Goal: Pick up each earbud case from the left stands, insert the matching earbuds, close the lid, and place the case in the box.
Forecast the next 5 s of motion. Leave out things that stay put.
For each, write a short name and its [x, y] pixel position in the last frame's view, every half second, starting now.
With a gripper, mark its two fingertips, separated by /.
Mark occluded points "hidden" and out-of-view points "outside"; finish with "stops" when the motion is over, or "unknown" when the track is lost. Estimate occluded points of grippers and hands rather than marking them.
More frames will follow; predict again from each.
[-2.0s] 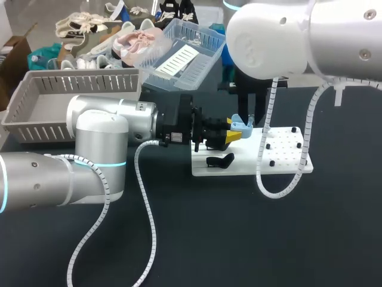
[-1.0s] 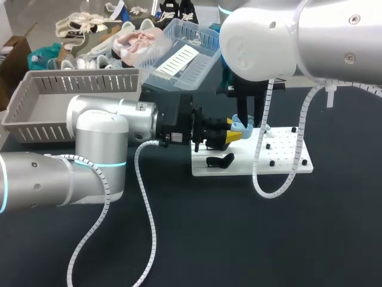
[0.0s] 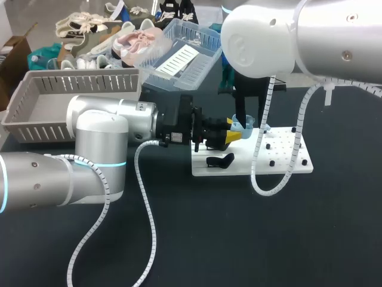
robot's right gripper: [248, 127]/[260, 126] [243, 124]/[261, 124] [256, 102]/[279, 106] [272, 103]/[300, 113] [270, 116]/[294, 123] [264, 123]/[281, 128] [262, 128]/[276, 132] [264, 129]/[276, 133] [264, 130]/[274, 133] stops

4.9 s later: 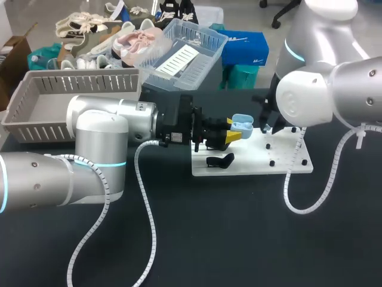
light blue earbud: [266, 128] [267, 128] [269, 117] [285, 100] [271, 102] [260, 107] [257, 109] [249, 110] [245, 115] [244, 117] [242, 119]
robot's right gripper: [264, 129]/[273, 132] [265, 130]/[270, 131] [267, 118]/[272, 119] [284, 102]/[289, 104] [270, 98]/[276, 99] [258, 111]/[264, 111] [257, 110]/[263, 111] [248, 112]/[254, 112] [244, 116]/[249, 116] [241, 119]/[246, 119] [240, 121]/[245, 121]

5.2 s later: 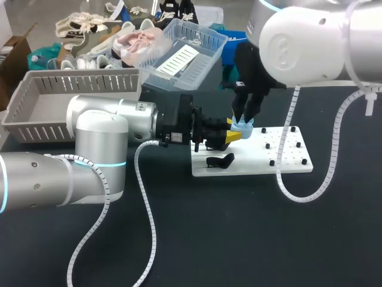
light blue earbud case: [242, 127] [242, 127] [242, 127] [242, 127] [242, 127] [242, 127] [242, 127] [241, 128] [233, 124] [195, 111] [156, 102]
robot's left gripper: [240, 128]/[241, 135] [240, 128]/[241, 135] [241, 128]/[241, 135] [240, 128]/[241, 135] [240, 128]/[241, 135] [240, 128]/[241, 135] [240, 128]/[241, 135] [240, 128]/[241, 135] [233, 119]/[234, 126] [199, 106]/[200, 113] [156, 103]/[158, 107]
robot's right gripper: [240, 121]/[245, 121] [238, 121]/[243, 121] [238, 123]/[245, 122] [228, 116]/[254, 116] [238, 105]/[275, 110] [249, 107]/[284, 114] [247, 115]/[282, 121] [248, 117]/[284, 123] [258, 104]/[293, 114] [264, 110]/[299, 118] [274, 116]/[306, 123]

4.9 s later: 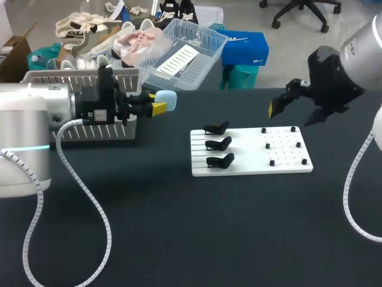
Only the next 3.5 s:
light blue earbud case: [165, 100] [123, 104] [101, 96] [101, 91] [104, 109] [106, 120] stops
robot's left gripper: [165, 102]/[167, 107] [119, 107]/[123, 110] [97, 97]/[102, 100] [96, 92]/[103, 95] [96, 94]/[108, 99] [114, 84]/[130, 97] [145, 95]/[154, 112] [158, 106]/[165, 123]

